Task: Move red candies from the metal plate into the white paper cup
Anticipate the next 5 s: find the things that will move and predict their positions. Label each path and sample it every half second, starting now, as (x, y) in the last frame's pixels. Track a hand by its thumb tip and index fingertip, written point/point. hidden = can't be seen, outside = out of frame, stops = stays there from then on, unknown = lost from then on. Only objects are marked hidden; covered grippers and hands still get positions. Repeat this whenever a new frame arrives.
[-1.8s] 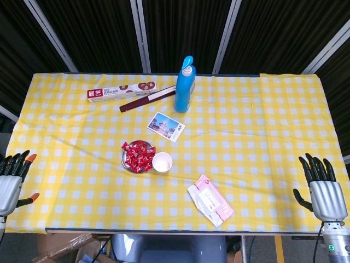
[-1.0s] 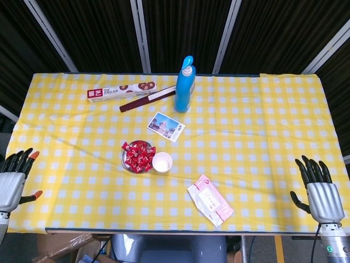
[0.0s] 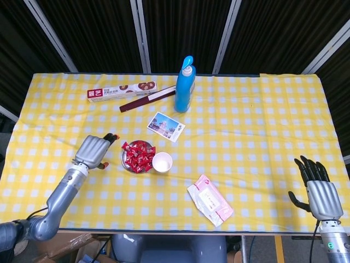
red wrapped candy: (140, 147) (140, 147) (140, 147) (139, 150) (137, 153) (136, 152) (136, 148) (145, 146) (161, 152) (164, 157) (166, 160)
left robot hand: (107, 164)/(119, 137) (118, 166)/(130, 141) (127, 168)/(139, 144) (131, 167)/(141, 147) (133, 161)/(138, 150) (133, 158)/(138, 148) (133, 153)/(138, 143) (142, 150)/(148, 140) (157, 156)/(164, 146) (161, 160)/(168, 151) (164, 162)/(171, 153)

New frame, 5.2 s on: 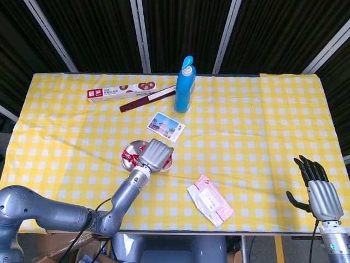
left robot hand: (165, 163)/(172, 153) (165, 163)/(172, 153) (162, 165)/(173, 149) (157, 164)/(171, 144) (145, 162)/(159, 138) (135, 168)/(149, 145) (137, 169)/(150, 148) (139, 165)/(148, 151) (140, 161)/(145, 152) stops

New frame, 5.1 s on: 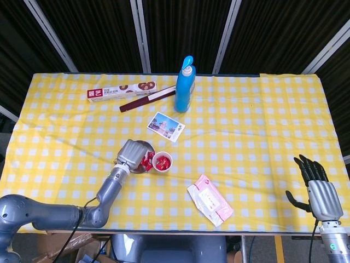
red wrapped candy: (142, 156) (143, 152) (148, 150) (159, 156) (163, 161) stops
left robot hand: (139, 160)/(144, 152) (139, 156)/(145, 147) (145, 154)/(151, 144) (156, 160)/(163, 150) (159, 164)/(167, 154) (158, 166)/(168, 151) (158, 169)/(171, 151) (157, 172)/(174, 150) (155, 174)/(176, 147) (144, 170)/(164, 141) (133, 164)/(148, 139)

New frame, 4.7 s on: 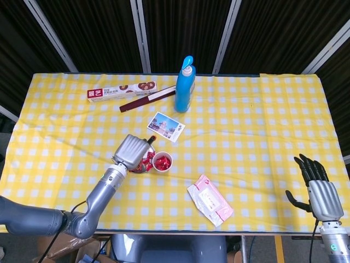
red wrapped candy: (150, 156) (150, 156) (150, 156) (150, 156) (149, 157) (147, 155) (147, 149) (155, 152) (164, 160) (161, 163) (161, 163)
left robot hand: (137, 166)/(155, 137) (130, 163)/(143, 141) (140, 162)/(149, 143) (147, 161)/(152, 148) (147, 160)/(151, 152) (144, 158)/(149, 150) (143, 154)/(149, 143) (150, 160)/(158, 144) (156, 167)/(166, 149) (141, 160)/(149, 139) (122, 165)/(131, 143)

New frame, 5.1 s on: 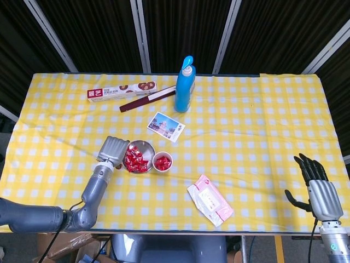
red wrapped candy: (138, 162) (138, 162) (138, 162) (138, 162) (138, 162) (139, 162) (139, 163) (139, 162) (139, 158) (147, 153) (163, 159)
left robot hand: (119, 167)/(129, 145) (125, 166)/(135, 141) (132, 167)/(143, 140) (133, 170)/(144, 144) (134, 171)/(143, 146) (135, 169)/(141, 153) (137, 167)/(142, 158) (137, 166)/(142, 157) (136, 162)/(142, 152) (143, 157)/(149, 147) (159, 163)/(166, 153)

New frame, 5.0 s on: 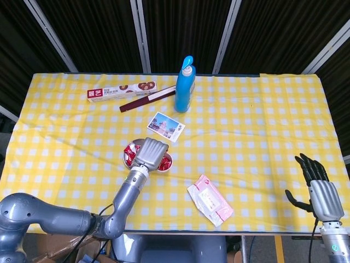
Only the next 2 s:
left robot hand: (159, 163)/(166, 153) (158, 167)/(167, 150) (159, 163)/(167, 144) (137, 160)/(145, 138) (91, 166)/(94, 142)

